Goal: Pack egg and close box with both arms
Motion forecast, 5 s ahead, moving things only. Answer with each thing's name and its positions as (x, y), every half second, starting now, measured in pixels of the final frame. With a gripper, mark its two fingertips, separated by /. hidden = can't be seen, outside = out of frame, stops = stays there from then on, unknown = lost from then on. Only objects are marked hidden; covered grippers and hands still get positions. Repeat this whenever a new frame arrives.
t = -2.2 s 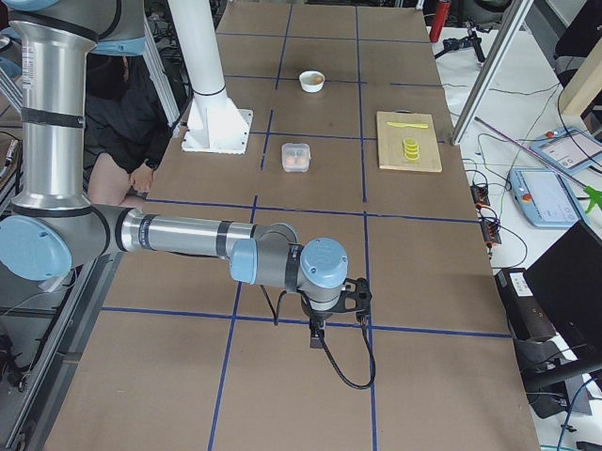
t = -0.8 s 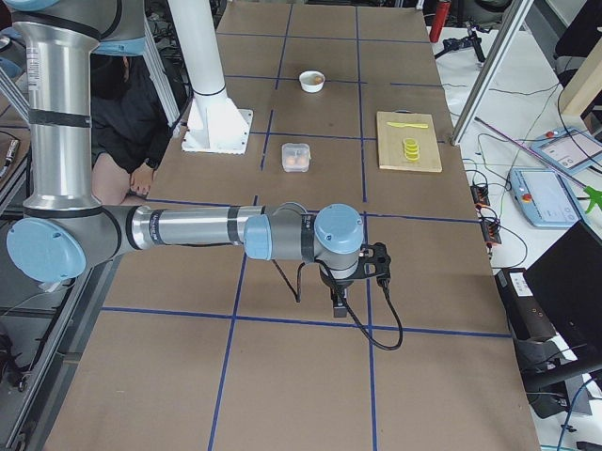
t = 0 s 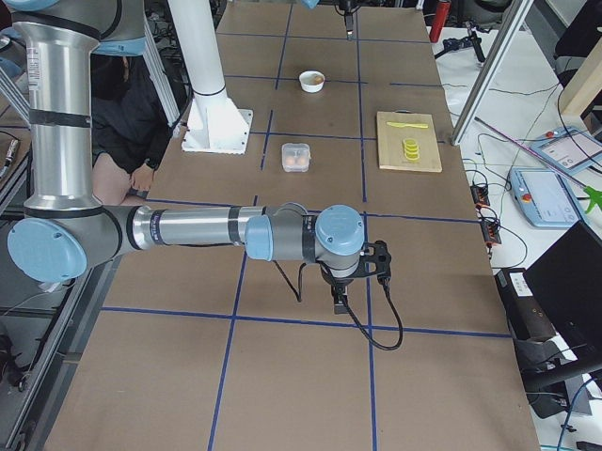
robot's left gripper: (348, 35)/(348, 41) (326, 59)/(328, 67) (317, 69)/(319, 78) (313, 74)/(314, 83) (310, 77)/(312, 86) stops

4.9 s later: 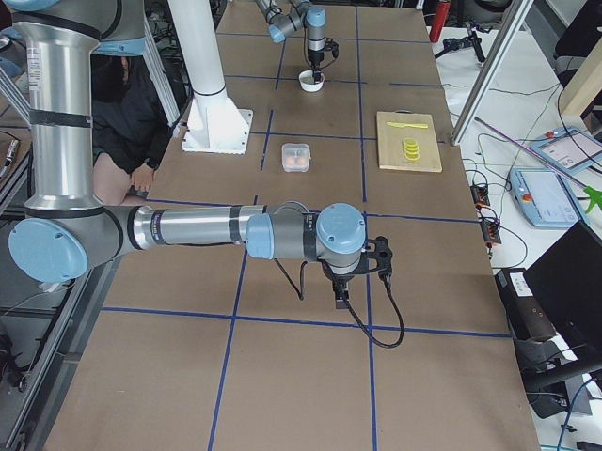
brown egg: (318, 80) (320, 81) (322, 81) (324, 82) stops
white bowl: (311, 81) (315, 82) (318, 82) (321, 83) stops
robot's left gripper: (312, 80)/(314, 88) (312, 81)/(314, 88) (314, 83)/(314, 84) (313, 81)/(314, 85) (313, 80)/(315, 87) (319, 82)/(321, 90) (324, 79)/(326, 88) (325, 81)/(328, 90) (326, 83)/(328, 91) (326, 80)/(328, 88) (321, 70)/(323, 79)

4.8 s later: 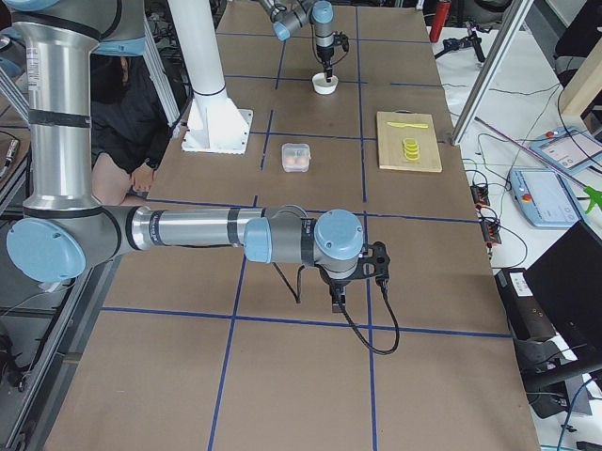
brown egg: (328, 80) (326, 82) (323, 83) (315, 102) (306, 125) (299, 141) (296, 146) (293, 151) (292, 154) hidden hidden
robot's left gripper: (324, 75)/(326, 83) (321, 70)/(324, 78) (319, 87)/(322, 89) (301, 119)/(304, 117) (296, 140)/(298, 138) (296, 143)/(298, 142) (296, 142)/(299, 139) (307, 132)/(310, 129) (319, 103)/(322, 104) (338, 73)/(340, 78) (360, 44)/(360, 51)
robot's right gripper: (335, 268)/(337, 302) (335, 268)/(337, 302) (334, 268)/(337, 303) (334, 269)/(336, 303) (334, 265)/(336, 300) (334, 265)/(335, 299) (334, 265)/(336, 299) (338, 249)/(339, 283) (340, 204)/(338, 233) (326, 177)/(323, 198) (300, 182)/(300, 182)

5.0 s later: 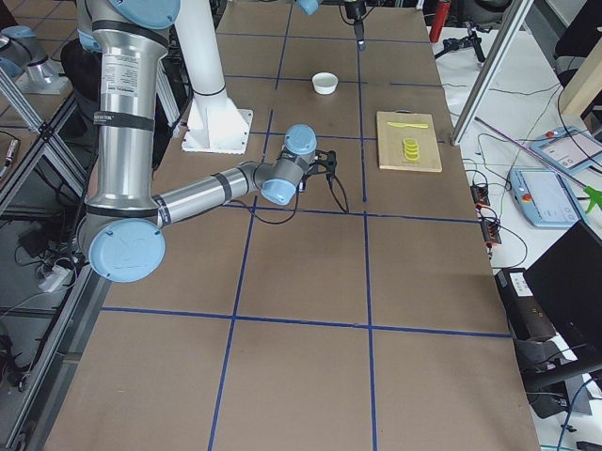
robot's left gripper: (361, 43)/(361, 51) (364, 39)/(363, 47) (364, 40)/(362, 48) (361, 35)/(358, 45) (363, 12)/(359, 23) outside/(357, 3) outside outside outside/(341, 3) outside/(339, 5) outside/(336, 2)
robot's right gripper: (298, 181)/(298, 181) (291, 162)/(291, 162) (297, 129)/(297, 129) (307, 102)/(305, 114) (322, 106)/(320, 126) (344, 136)/(349, 154) (338, 197)/(345, 222) (325, 238)/(327, 267) (316, 271)/(317, 302) (312, 294)/(313, 327) (318, 290)/(317, 324)

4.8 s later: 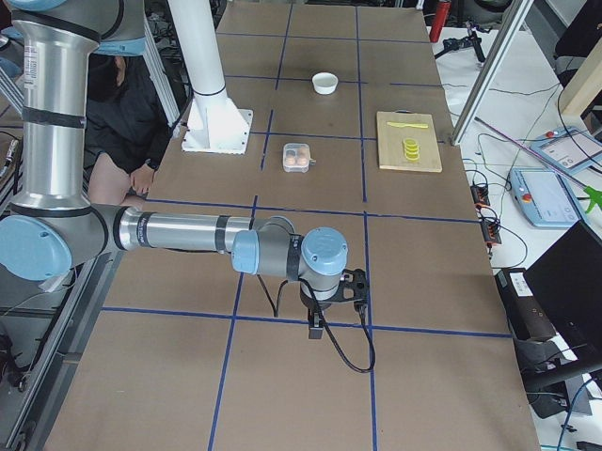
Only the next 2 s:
robot's right gripper: (314, 296)/(314, 330) (321, 284)/(318, 318) (315, 290)/(313, 324) stops

